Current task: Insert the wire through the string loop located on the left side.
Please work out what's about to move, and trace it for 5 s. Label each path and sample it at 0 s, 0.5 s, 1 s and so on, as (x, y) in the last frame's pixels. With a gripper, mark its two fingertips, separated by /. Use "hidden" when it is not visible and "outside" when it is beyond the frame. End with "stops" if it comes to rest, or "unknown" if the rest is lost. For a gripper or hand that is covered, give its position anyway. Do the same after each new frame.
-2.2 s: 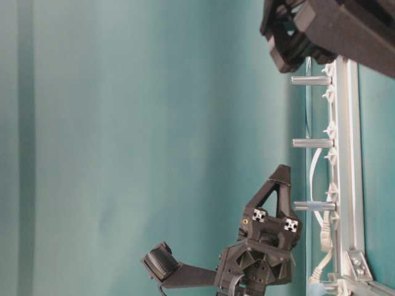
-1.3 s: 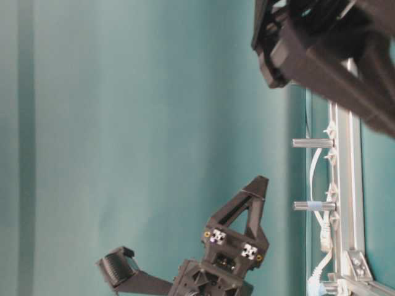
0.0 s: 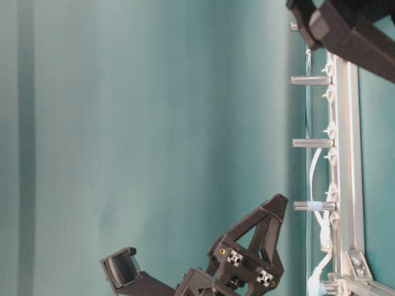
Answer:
left gripper: (284, 196)/(280, 194) (285, 196)/(281, 194) (294, 199)/(288, 198) (298, 201)/(292, 200) (299, 201)/(293, 200) (300, 201)/(294, 200) (302, 201)/(295, 199) (296, 201)/(284, 202) (283, 214)/(268, 214) (280, 224)/(265, 222) (298, 254)/(281, 244)

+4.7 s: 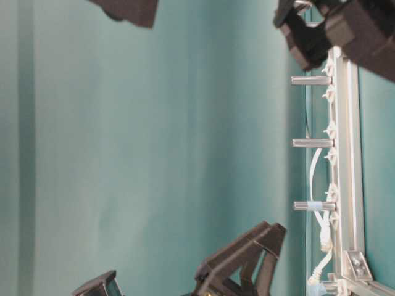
left gripper: (282, 226)/(267, 223) (310, 276)/(292, 260) outside outside outside outside outside outside outside outside outside

